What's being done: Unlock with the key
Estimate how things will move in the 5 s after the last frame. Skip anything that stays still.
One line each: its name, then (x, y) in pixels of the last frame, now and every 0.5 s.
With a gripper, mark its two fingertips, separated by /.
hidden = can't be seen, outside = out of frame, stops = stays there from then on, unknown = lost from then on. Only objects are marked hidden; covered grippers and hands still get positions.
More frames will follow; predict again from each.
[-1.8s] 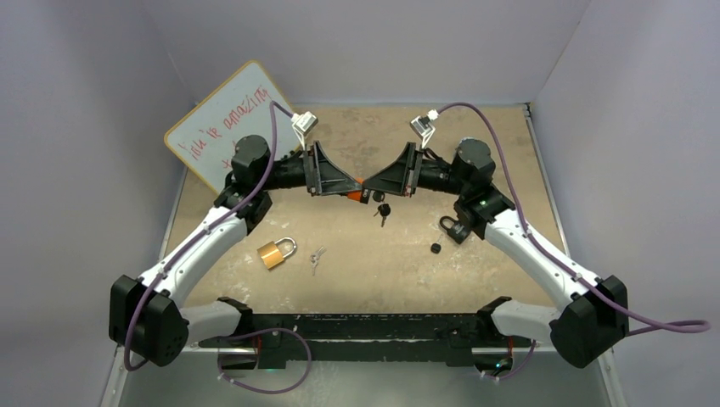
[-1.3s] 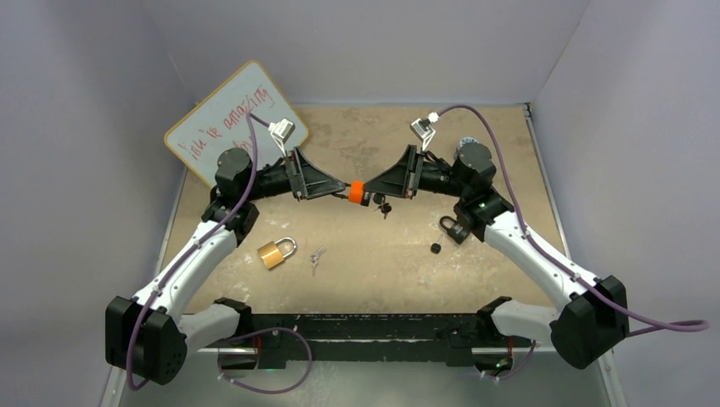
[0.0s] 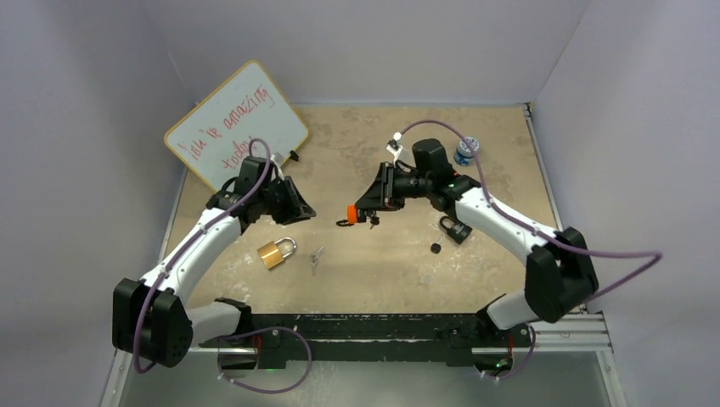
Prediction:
orange padlock: (352, 217) (355, 205) (359, 182) stops
bunch of black-headed keys: (374, 219) (369, 208) (371, 183) (374, 184) (375, 184) (375, 184) (375, 184) (375, 184) (375, 184) (375, 184) hidden
single black-headed key: (435, 247) (435, 247) (435, 247) (435, 247) (435, 247) (435, 247) (435, 247) (410, 246) (365, 242) (341, 234) (338, 221)
robot's left gripper: (310, 216)/(315, 213) (297, 215)/(304, 212) (289, 211)/(308, 203) (284, 203)/(309, 196) (283, 200)/(308, 198) (287, 206)/(310, 205) (287, 211)/(310, 210) (310, 211)/(331, 208) (333, 210)/(346, 210) (333, 221)/(344, 221) (338, 223)/(339, 223)
robot's right gripper: (357, 205)/(360, 207) (361, 191)/(364, 193) (361, 168)/(367, 173) (376, 159)/(393, 166) (429, 223)/(451, 230) (431, 242)/(447, 248) (433, 246)/(438, 248) (408, 242)/(414, 243) (361, 250)/(365, 248) (342, 244)/(346, 241) (334, 236)/(339, 233)

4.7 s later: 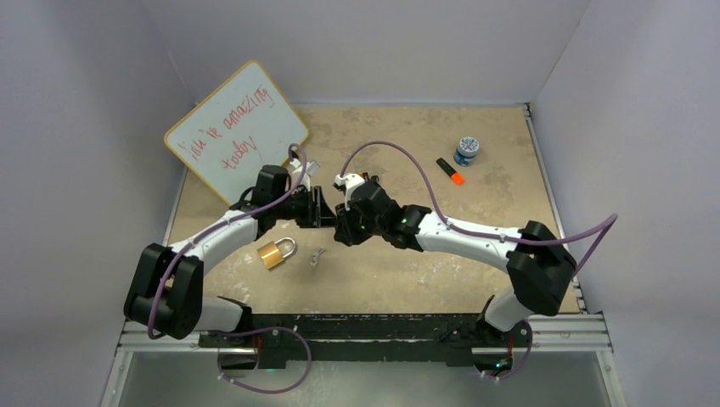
black padlock: hidden hidden hidden hidden hidden (456, 229) (456, 229) (456, 229) (456, 229) (435, 224) (393, 237)
single black-headed key: (336, 229) (339, 214) (345, 192) (349, 178) (356, 178) (394, 183) (468, 196) (500, 210) (504, 218) (504, 220) (483, 221)
robot's left gripper: (334, 223)/(341, 223) (339, 214)/(340, 214) (350, 179)/(350, 179) (350, 171)/(350, 171) (349, 171)/(349, 171) (333, 164)/(349, 158) (415, 207)/(432, 203) (447, 215)/(463, 210) (447, 220)/(464, 215) (425, 222)/(444, 220) (377, 231)/(396, 235)
robot's right gripper: (337, 236)/(342, 233) (328, 236)/(348, 226) (348, 187)/(361, 186) (351, 187)/(353, 187) (352, 188)/(352, 188) (397, 181)/(397, 181) (474, 203)/(474, 203) (498, 215)/(498, 215) (501, 223)/(501, 223) (502, 226)/(502, 226) (483, 226)/(483, 226)

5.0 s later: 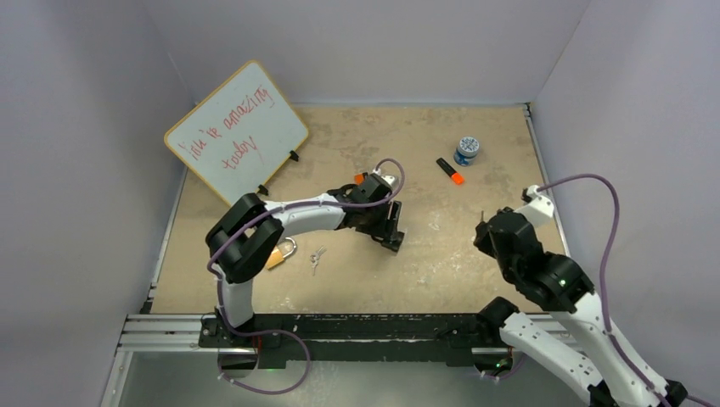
black padlock: (389, 238) (386, 233) (384, 229) (384, 229) (384, 229) (385, 229) (379, 203) (370, 187) (360, 190) (353, 193) (352, 193)
single black-headed key: (481, 221) (461, 219) (447, 221) (447, 227) (449, 230) (448, 232) (421, 224) (398, 220) (390, 218) (386, 213) (379, 210)
robot's left gripper: (376, 231)/(394, 236) (386, 222)/(396, 226) (378, 216)/(398, 216) (364, 231)/(395, 225) (367, 231)/(396, 224) (376, 231)/(393, 228) (380, 197)/(392, 185) (380, 190)/(386, 172) (361, 198)/(366, 179) stops
robot's right gripper: (480, 226)/(480, 226) (451, 221)/(451, 221) (447, 222)/(447, 222) (446, 232)/(446, 232) (449, 234)/(449, 234) (448, 236)/(448, 236) (423, 232)/(423, 232) (401, 226)/(401, 226) (397, 221)/(397, 221) (391, 218)/(391, 218) (385, 216)/(385, 216)

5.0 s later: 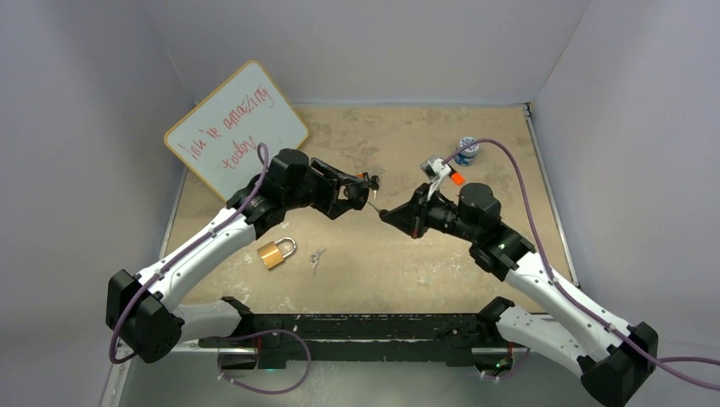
black padlock: (352, 193) (352, 195) (351, 196) (353, 194) (355, 191) (359, 188) (359, 168) (363, 164) (377, 180) (378, 186) (375, 190)
single black-headed key: (378, 210) (373, 210) (371, 208) (370, 204) (370, 196) (370, 192) (370, 182) (371, 182) hidden hidden hidden
robot's left gripper: (356, 200)/(362, 181) (356, 204)/(362, 184) (356, 204)/(361, 184) (351, 200)/(358, 182) (354, 198)/(361, 180) (358, 195)/(363, 178) (363, 175)/(367, 160) (361, 168)/(375, 163) (374, 176)/(385, 191) (375, 183)/(384, 199) (368, 185)/(379, 201)
robot's right gripper: (383, 215)/(383, 215) (378, 213)/(378, 213) (377, 213)/(377, 213) (373, 206)/(373, 206) (367, 199)/(367, 199) (368, 197)/(368, 197) (371, 181)/(373, 186) (394, 186)/(410, 192) (385, 164)/(403, 165) (389, 177)/(392, 177) (387, 182)/(387, 182)

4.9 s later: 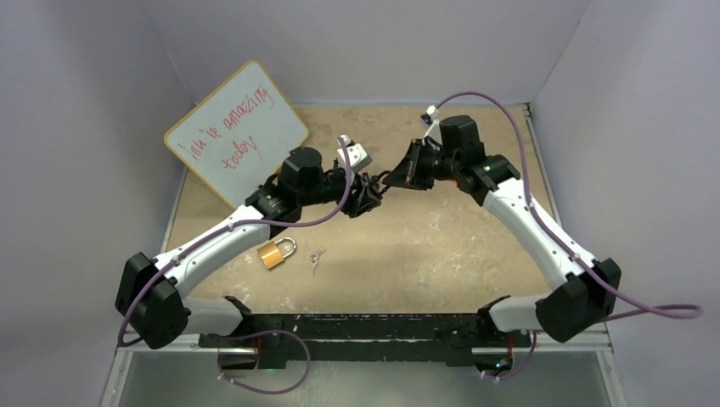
black padlock: (375, 189) (377, 197) (384, 196) (399, 199) (414, 212) (401, 196) stops
single black-headed key: hidden hidden hidden (385, 215) (402, 225) (391, 208) (389, 203) (389, 203) hidden (389, 203) (389, 203)
robot's left gripper: (371, 185)/(381, 201) (376, 194)/(383, 210) (389, 193)/(391, 212) (373, 179)/(385, 202) (336, 183)/(361, 195) (316, 183)/(345, 188) (303, 191)/(333, 193) (257, 228)/(289, 218) (263, 237)/(289, 229) (256, 254)/(283, 244) (245, 257)/(274, 242)
robot's right gripper: (388, 181)/(388, 181) (389, 189)/(389, 189) (395, 187)/(395, 187) (406, 187)/(406, 187) (420, 197)/(420, 197) (406, 178)/(407, 179) (403, 164)/(421, 172) (355, 183)/(374, 183) (331, 242)/(353, 237) (316, 266)/(337, 254) (312, 258)/(330, 248)

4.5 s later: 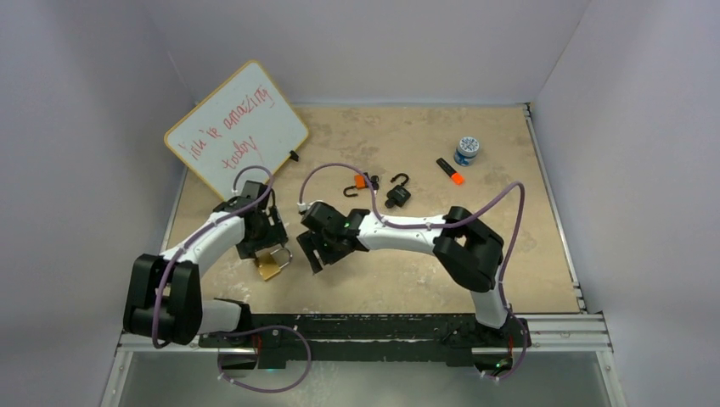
brass padlock: (272, 263) (272, 263) (271, 263) (289, 263) (309, 251) stops
small silver keys: (316, 260) hidden hidden hidden hidden hidden (369, 226) stops
robot's left gripper: (255, 255)/(282, 244) (245, 257)/(274, 243) (253, 263)/(279, 248) (274, 271)/(290, 250) (304, 266)/(317, 243) (303, 263)/(321, 234) (343, 205)/(356, 195) (361, 203)/(370, 197) (364, 208)/(371, 202) (361, 206)/(369, 199) (362, 211)/(366, 207)
robot's right gripper: (315, 267)/(336, 254) (313, 257)/(330, 248) (336, 255)/(336, 255) (367, 251)/(367, 251) (392, 250)/(392, 250) (388, 241)/(388, 241) (375, 231)/(375, 231) (372, 230)/(372, 230) (368, 227)/(368, 227) stops

